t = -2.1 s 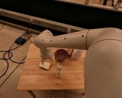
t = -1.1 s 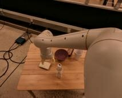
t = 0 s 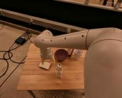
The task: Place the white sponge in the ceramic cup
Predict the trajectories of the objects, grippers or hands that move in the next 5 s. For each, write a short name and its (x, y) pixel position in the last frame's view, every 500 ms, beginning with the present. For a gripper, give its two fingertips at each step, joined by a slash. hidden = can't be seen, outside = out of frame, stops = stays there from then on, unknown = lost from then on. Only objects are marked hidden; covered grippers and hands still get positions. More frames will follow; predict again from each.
white sponge: (45, 65) (45, 65) (45, 65) (45, 65) (45, 65) (45, 65) (45, 65) (45, 65) (45, 65) (45, 65) (45, 62)
robot's right gripper: (43, 65)/(55, 63) (43, 65)/(55, 63) (42, 64)/(53, 62) (39, 65)/(48, 59) (42, 65)/(48, 58) (43, 66)/(48, 59) (42, 68)/(47, 60) (42, 69)/(47, 61) (42, 70)/(47, 62) (43, 68)/(46, 64) (44, 63)/(44, 62)

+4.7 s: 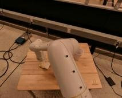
white sponge: (45, 65) (45, 60) (52, 54) (59, 49) (63, 48) (68, 47) (72, 45) (75, 46) (78, 49) (78, 51) (78, 51)
robot's right gripper: (44, 67)/(45, 64) (44, 60)/(45, 59) (50, 52)/(50, 52) (57, 48)/(58, 48) (63, 47)/(64, 47) (69, 46)/(70, 45) (73, 44)/(73, 44) (75, 45)/(76, 45) (78, 48)/(79, 48) (78, 50)/(79, 50) (79, 49)/(79, 49)

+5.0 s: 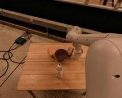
robot's right gripper: (79, 49)/(79, 49) (79, 48)/(80, 48) (79, 47)/(80, 47) (78, 48)/(81, 48) (75, 49)/(84, 49) (73, 49)/(85, 50) (73, 50)/(84, 50) (73, 49)/(84, 49) (71, 49)/(83, 50) (70, 49)/(81, 51) (70, 51)/(81, 53)

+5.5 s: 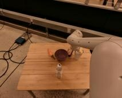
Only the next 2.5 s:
robot's right gripper: (70, 52)/(81, 54) (69, 51)/(80, 53) (69, 50)/(80, 52) (69, 51)/(80, 52) (69, 50)/(81, 51) (67, 50)/(79, 50)

